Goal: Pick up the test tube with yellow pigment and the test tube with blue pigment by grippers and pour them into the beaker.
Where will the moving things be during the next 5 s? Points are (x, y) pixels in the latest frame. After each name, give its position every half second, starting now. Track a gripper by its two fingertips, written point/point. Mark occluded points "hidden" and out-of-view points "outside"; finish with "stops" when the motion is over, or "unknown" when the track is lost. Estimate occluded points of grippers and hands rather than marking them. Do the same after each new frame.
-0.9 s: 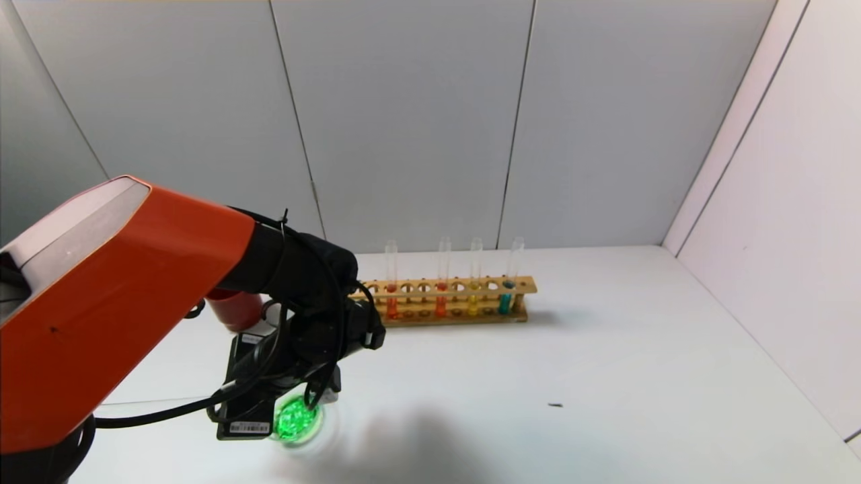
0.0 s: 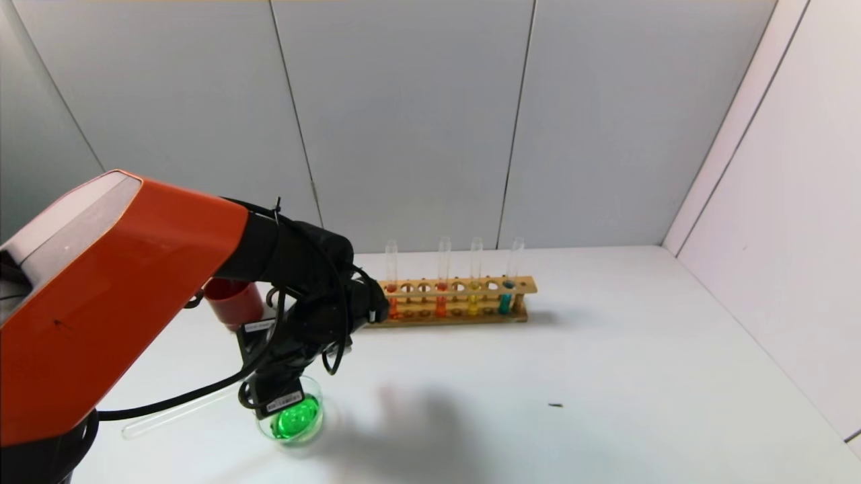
clear test tube with yellow residue: (204, 401) (197, 367) (184, 290) (196, 238) (221, 211) (224, 249) (230, 273) stops
robot's left gripper: (247, 381)/(250, 392) (244, 336)/(252, 345) (196, 245)/(208, 248) (187, 192)/(199, 193) (217, 184)/(226, 184) (231, 218)/(240, 218) (231, 241)/(241, 240) (241, 263)/(250, 263) (231, 263)/(258, 263) (192, 234)/(256, 237) (102, 208)/(190, 210)

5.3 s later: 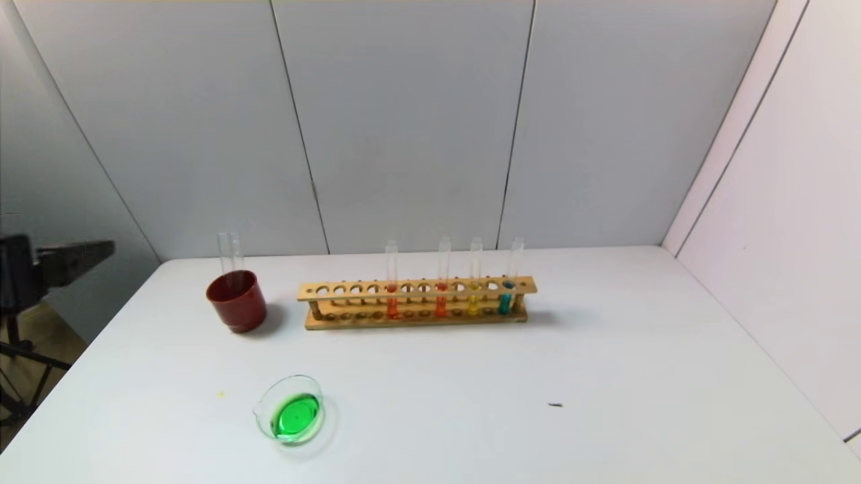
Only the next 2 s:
robot's left gripper: outside/(104, 248) outside outside outside outside

